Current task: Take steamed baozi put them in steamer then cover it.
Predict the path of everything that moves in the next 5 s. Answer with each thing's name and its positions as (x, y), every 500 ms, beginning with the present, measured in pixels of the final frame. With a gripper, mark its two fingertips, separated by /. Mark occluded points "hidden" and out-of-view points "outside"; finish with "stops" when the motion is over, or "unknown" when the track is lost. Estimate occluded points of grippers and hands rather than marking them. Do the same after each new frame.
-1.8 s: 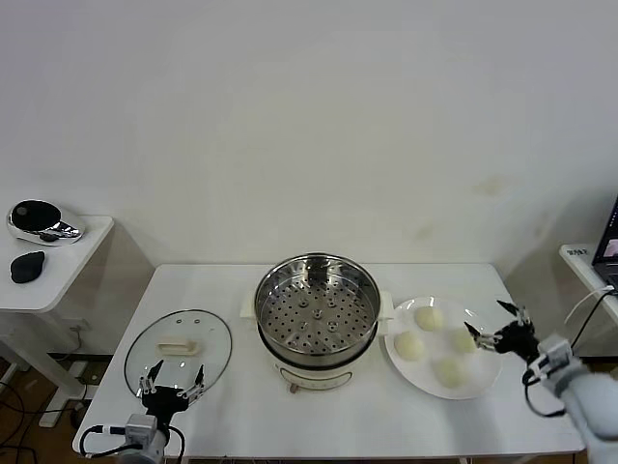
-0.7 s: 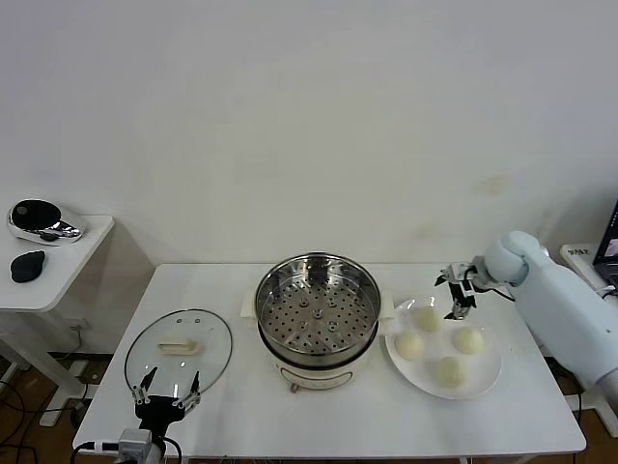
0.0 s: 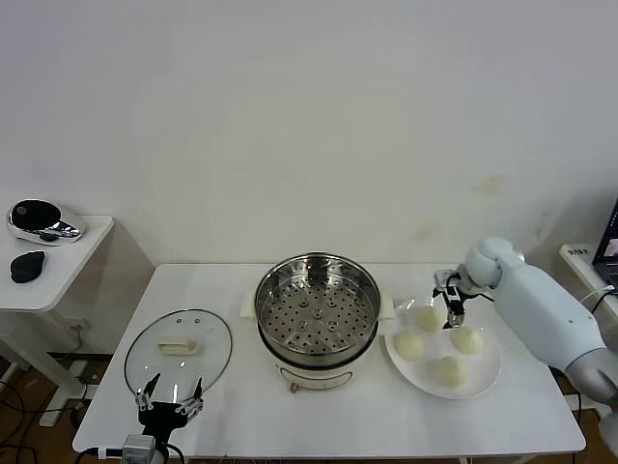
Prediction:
white baozi: (430, 318) (431, 314) (432, 311) (434, 307) (401, 278) (367, 249) (339, 242) (319, 264) (313, 277) (313, 284) (314, 285)
robot's left gripper: (160, 374)/(201, 378) (161, 375)/(202, 379) (162, 376)/(203, 380) (166, 374)/(206, 378) (160, 370)/(201, 374) (153, 370)/(195, 373) (149, 374)/(192, 376) stops
robot's right gripper: (432, 298)/(440, 328) (429, 302)/(436, 328) (433, 303)/(438, 324) (435, 287)/(439, 308) (411, 233)/(417, 255) (353, 216)/(371, 236) (319, 240)/(344, 251) (304, 262)/(329, 270) (301, 274)/(325, 281) (300, 272)/(333, 283) (316, 232)/(343, 258)

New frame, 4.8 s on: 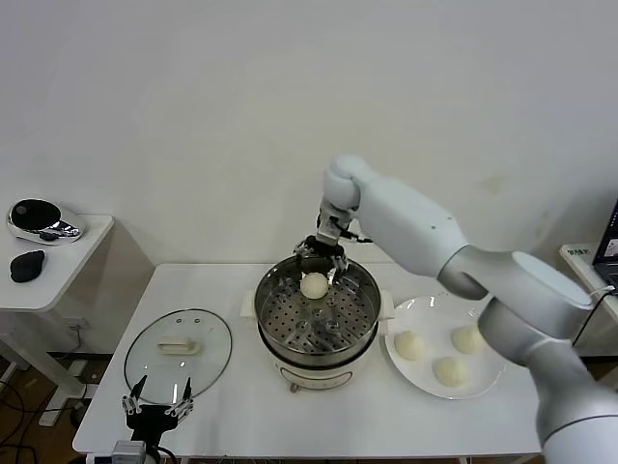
white baozi: (409, 345) (409, 345) (409, 345) (409, 345) (409, 345) (409, 345) (409, 345) (410, 340) (424, 304) (375, 285) (326, 266)
robot's left gripper: (147, 375)/(190, 377) (150, 370)/(192, 373) (150, 370)/(193, 373) (150, 373)/(193, 375) (151, 373)/(194, 375) (152, 375)/(195, 377) (154, 376)/(196, 379) (155, 376)/(197, 379) (159, 370)/(201, 373) (157, 364)/(199, 367) (154, 366)/(197, 369)
robot's right gripper: (302, 254)/(333, 273) (356, 221)/(371, 254) (405, 253)/(409, 285) (416, 292)/(419, 323) (414, 321)/(417, 352) (411, 327)/(413, 358) (410, 331)/(412, 358) (415, 330)/(415, 347) (425, 276)/(426, 294) (374, 241)/(375, 260) (322, 266)/(323, 285)

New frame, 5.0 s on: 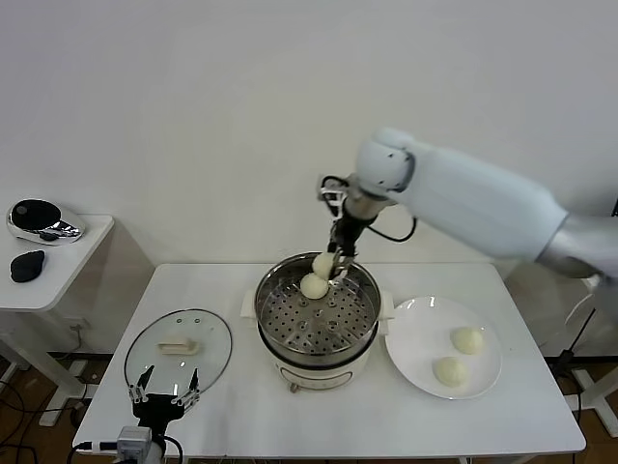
white baozi: (326, 266) (299, 290) (289, 298) (282, 302) stops
robot's left gripper: (154, 366)/(197, 369) (155, 364)/(197, 367) (158, 365)/(200, 368) (158, 365)/(200, 368) (158, 367)/(200, 370) (159, 369)/(202, 372) (160, 375)/(203, 377) stops
robot's right gripper: (322, 266)/(323, 285) (295, 286)/(296, 304) (286, 292)/(287, 312) (289, 278)/(291, 310) (349, 249)/(354, 283) (432, 272)/(440, 307) (456, 319)/(467, 353) (452, 336)/(463, 370) (448, 346)/(459, 380) (448, 353)/(459, 386) (448, 355)/(457, 384)

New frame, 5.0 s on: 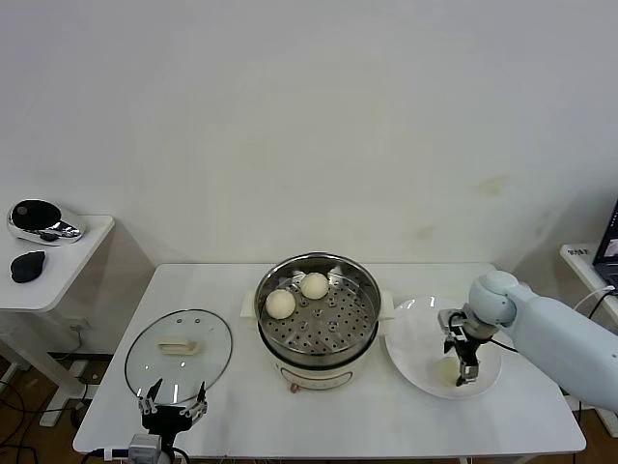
white baozi: (450, 371) (452, 366) (443, 312) (399, 280) (356, 290) (325, 316) (315, 334) stops
robot's left gripper: (162, 379)/(204, 382) (164, 377)/(205, 380) (164, 371)/(205, 374) (159, 369)/(202, 371) stops
robot's right gripper: (448, 355)/(457, 384) (455, 355)/(459, 371) (444, 297)/(449, 313) (388, 264)/(400, 278) (336, 288)/(354, 296) (314, 317)/(333, 320) (305, 332)/(324, 335) (297, 312)/(334, 323) (357, 263)/(383, 294) (432, 266)/(441, 298) (462, 299)/(468, 330)

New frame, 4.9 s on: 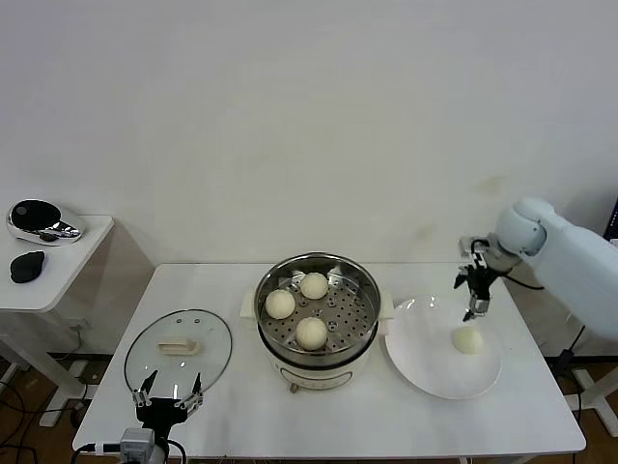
white baozi: (467, 339) (467, 339) (467, 339) (467, 339) (467, 339) (466, 333) (438, 293) (388, 268) (356, 280) (350, 297) (351, 303)
robot's left gripper: (157, 371)/(199, 373) (156, 374)/(198, 377) (158, 377)/(200, 380) (160, 379)/(202, 382) (161, 379)/(203, 382) (163, 377)/(205, 380) (158, 367)/(200, 370) (158, 360)/(201, 363) stops
robot's right gripper: (459, 293)/(466, 324) (467, 316)/(474, 347) (469, 322)/(476, 353) (467, 323)/(473, 353) (468, 325)/(472, 349) (468, 325)/(470, 340) (436, 281)/(438, 297) (387, 261)/(389, 277) (356, 275)/(358, 291) (353, 289)/(355, 306) (357, 274)/(360, 307)

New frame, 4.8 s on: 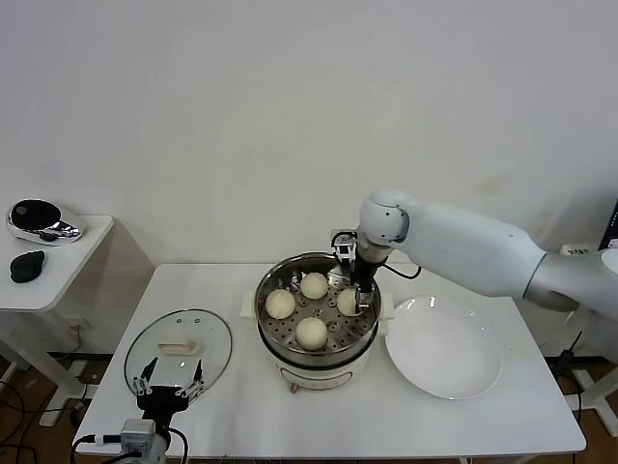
robot's left gripper: (157, 358)/(200, 360) (151, 358)/(195, 359) (152, 362)/(196, 360) (149, 355)/(193, 356) (139, 339)/(181, 350) (156, 329)/(174, 350) (169, 328)/(174, 351) (162, 318)/(164, 341) (164, 314)/(167, 337) (161, 312)/(167, 333) (165, 315)/(170, 330)
robot's right gripper: (355, 283)/(358, 312) (355, 247)/(352, 280) (391, 192)/(369, 222) (446, 232)/(411, 244) (475, 292)/(439, 295) (487, 308)/(451, 309) (493, 315)/(456, 315) (495, 316)/(458, 315) (497, 318)/(460, 317) stops

